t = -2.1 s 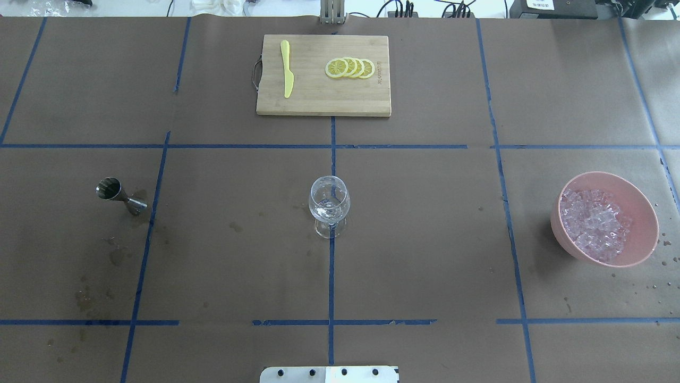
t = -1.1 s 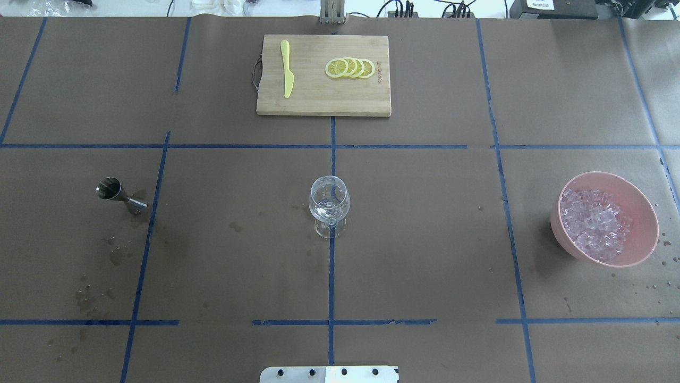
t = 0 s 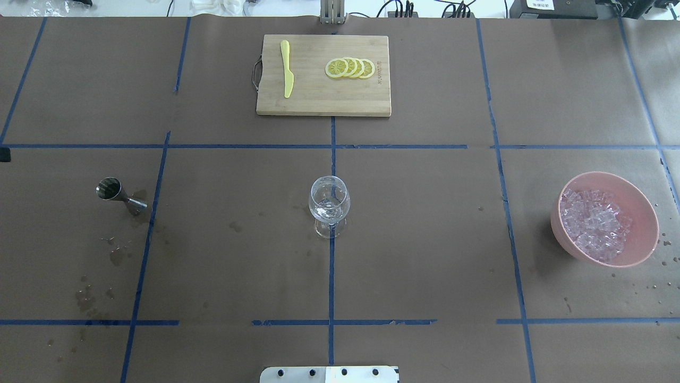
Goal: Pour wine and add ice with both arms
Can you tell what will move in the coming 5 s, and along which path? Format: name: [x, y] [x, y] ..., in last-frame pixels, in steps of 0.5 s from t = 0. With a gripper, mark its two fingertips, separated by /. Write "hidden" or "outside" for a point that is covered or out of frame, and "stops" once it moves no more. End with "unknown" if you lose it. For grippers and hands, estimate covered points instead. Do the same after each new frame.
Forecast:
robot's left gripper: outside/[10, 157] [20, 206]/[63, 198] [49, 219]/[91, 212] [76, 216]/[119, 213] [90, 204]/[133, 202] [101, 200]/[143, 198] [113, 198]/[150, 197] [117, 197]/[147, 195] [115, 196]/[145, 194] stops

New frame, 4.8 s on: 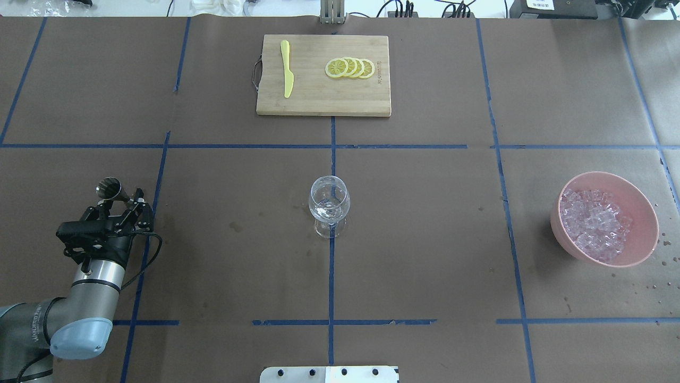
steel jigger: [121, 196] [121, 196] [125, 179] [128, 160] [132, 141] [156, 122] [181, 121] [217, 132] [255, 152] [282, 166] [289, 169]
robot's left gripper: [114, 192]/[141, 190] [119, 192]/[141, 190] [125, 180]/[135, 179] [120, 153]/[130, 152] [135, 135]/[145, 136] [161, 119]/[172, 120] [185, 116]/[196, 117] [223, 127]/[234, 130] [260, 147]/[271, 151] [277, 158]/[287, 164] [279, 155]/[288, 162]
robot's right gripper: outside outside outside outside outside outside [646, 153]/outside [625, 174]/[667, 174] [626, 190]/[668, 188] stops

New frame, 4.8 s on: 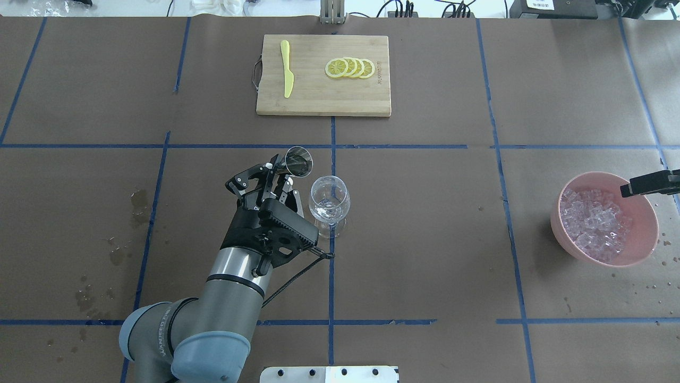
steel jigger: [289, 169] [288, 170] [286, 170] [285, 171] [284, 172] [284, 174] [282, 171] [267, 160] [242, 146] [217, 132] [195, 130]
robot's left gripper: [278, 156]/[287, 163] [281, 155]/[288, 162] [281, 156]/[287, 163] [278, 152]/[282, 159] [278, 151]/[280, 159] [282, 159]/[284, 166] [281, 157]/[283, 164] [263, 135]/[266, 143] [227, 112]/[233, 120] [208, 115]/[216, 122] [186, 114]/[195, 120]
robot's right gripper: [623, 192]/[664, 190] [622, 192]/[663, 190] [622, 193]/[663, 190] [621, 194]/[662, 192] [621, 194]/[662, 192] [622, 195]/[663, 192] [621, 194]/[662, 191] [620, 192]/[661, 190] [610, 202]/[652, 197] [596, 218]/[637, 211] [594, 226]/[632, 217]

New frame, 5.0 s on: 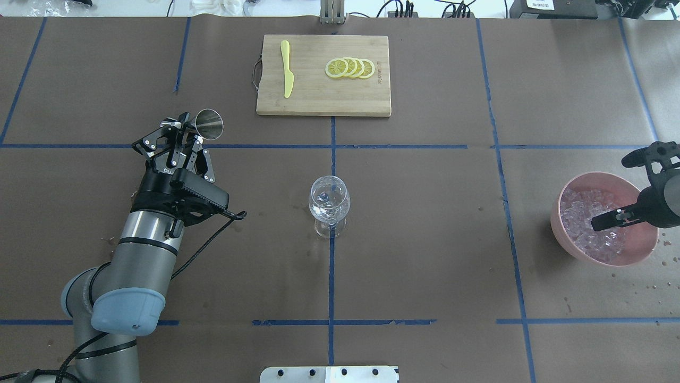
steel jigger: [195, 130] [179, 131] [164, 134] [145, 139] [123, 146] [112, 153] [113, 160] [107, 167] [106, 171] [114, 181] [121, 189]
clear ice cube: [601, 222] [601, 222] [603, 219] [607, 205] [609, 188] [595, 172] [576, 155] [562, 138] [552, 127] [543, 121] [537, 117]
robot's left gripper: [187, 114]/[196, 120] [171, 115]/[180, 121] [154, 115]/[164, 121] [135, 120]/[145, 126] [114, 133]/[125, 139] [112, 142]/[124, 145] [118, 156]/[128, 157] [114, 164]/[123, 164] [113, 168]/[122, 168] [120, 180]/[129, 179] [122, 182]/[135, 182]
robot's right gripper: [594, 226]/[632, 217] [595, 226]/[624, 218] [602, 224]/[612, 221] [603, 213]/[614, 210] [608, 198]/[618, 195] [591, 180]/[602, 179] [572, 165]/[583, 165] [556, 148]/[567, 150] [545, 138]/[556, 141] [533, 130]/[544, 134] [530, 129]/[541, 133]

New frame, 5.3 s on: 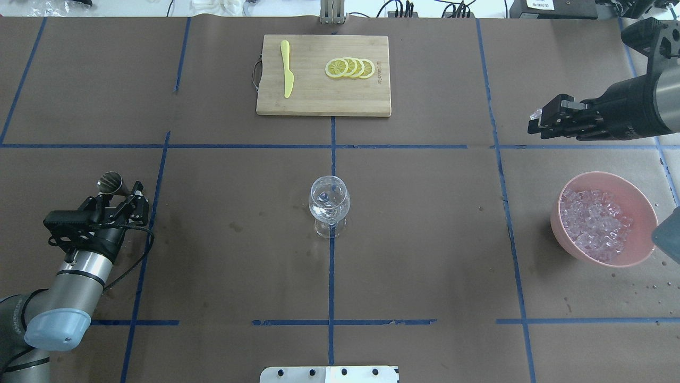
clear ice cube: [535, 117] [530, 117] [492, 120] [451, 124] [406, 135] [358, 158] [320, 179] [322, 188] [325, 197] [329, 201] [329, 201]
robot's left gripper: [119, 182]/[138, 182] [107, 187]/[148, 190] [102, 205]/[143, 211] [106, 229]/[145, 238] [107, 243]/[147, 253] [98, 234]/[140, 244] [81, 210]/[126, 220] [70, 187]/[117, 198] [47, 161]/[97, 175] [32, 104]/[85, 124] [25, 73]/[76, 93]
robot's right gripper: [529, 129]/[539, 133] [524, 129]/[534, 133] [513, 127]/[524, 130] [468, 129]/[479, 132] [390, 151]/[403, 155] [335, 179]/[348, 181] [325, 190]/[338, 192] [323, 198]/[336, 200] [310, 195]/[352, 202] [327, 184]/[376, 192] [396, 138]/[444, 145]

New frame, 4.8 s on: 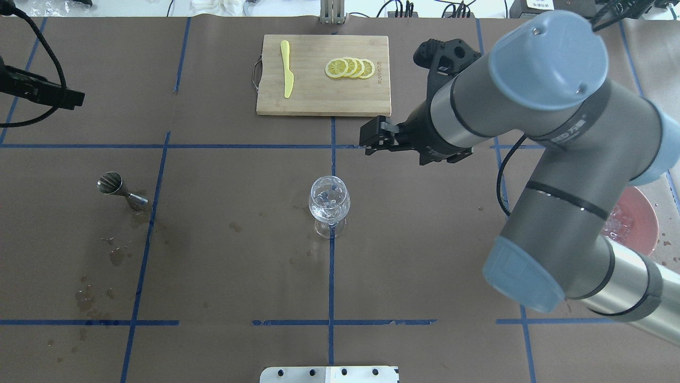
robot's left gripper: [27, 78]/[79, 99] [15, 71]/[64, 87] outside outside outside outside outside outside stops
robot's right gripper: [369, 151]/[418, 160] [454, 127]/[500, 128] [542, 124]/[586, 115] [630, 131]/[671, 119] outside outside outside outside outside outside outside

